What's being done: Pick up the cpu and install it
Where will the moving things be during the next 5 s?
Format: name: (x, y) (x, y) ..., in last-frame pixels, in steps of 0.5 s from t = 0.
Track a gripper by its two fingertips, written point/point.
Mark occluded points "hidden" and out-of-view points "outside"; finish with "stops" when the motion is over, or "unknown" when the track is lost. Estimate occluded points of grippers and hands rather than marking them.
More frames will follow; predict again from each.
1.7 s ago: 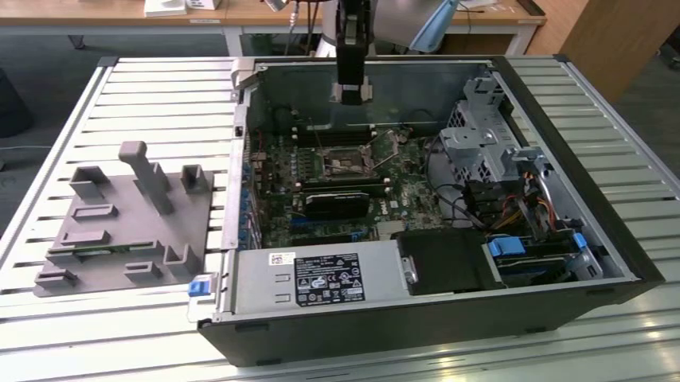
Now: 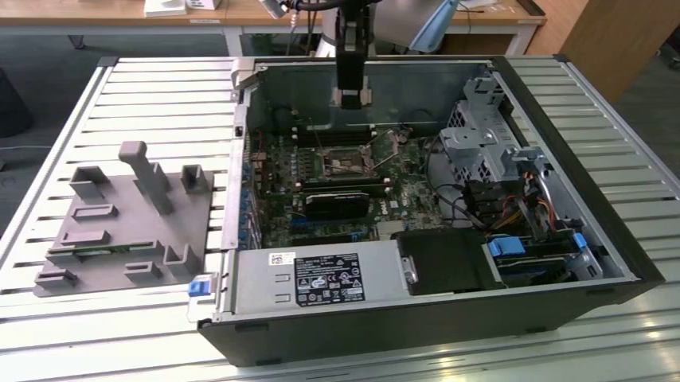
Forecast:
silver square CPU: (352, 98) (351, 101) (350, 104) (348, 108) (349, 111) (349, 112) (350, 114) stops
gripper: (352, 127)/(352, 105) (351, 130)/(352, 107) (351, 133)/(352, 111) (350, 137)/(351, 115) (350, 139)/(349, 117) (352, 140)/(348, 118) (352, 142)/(348, 120) (353, 144)/(349, 122) stops

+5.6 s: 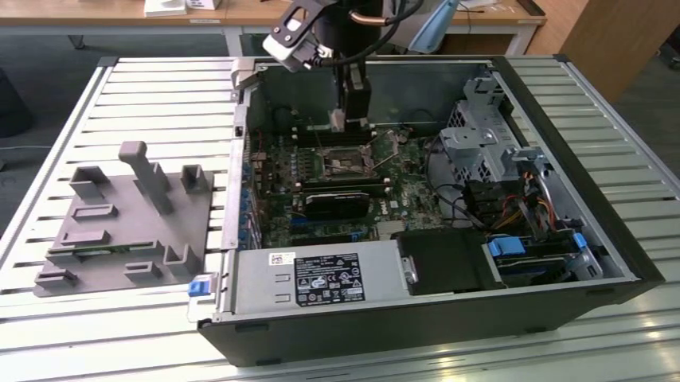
silver square CPU: (350, 120) (349, 121) (349, 122) (348, 124) (348, 126) (348, 129) stops

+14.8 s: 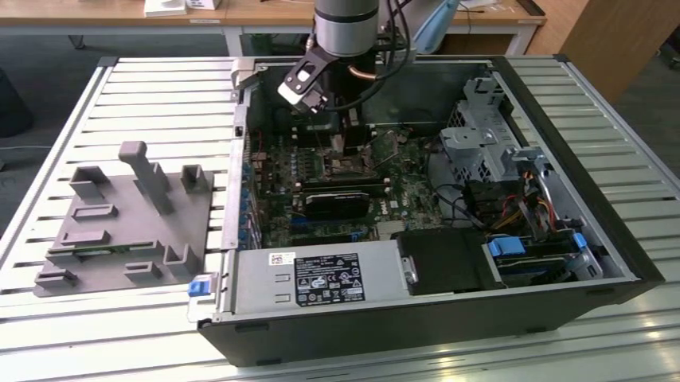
silver square CPU: (348, 142) (348, 142) (348, 144) (348, 145) (348, 147) (348, 148) (348, 150) (348, 152) stops

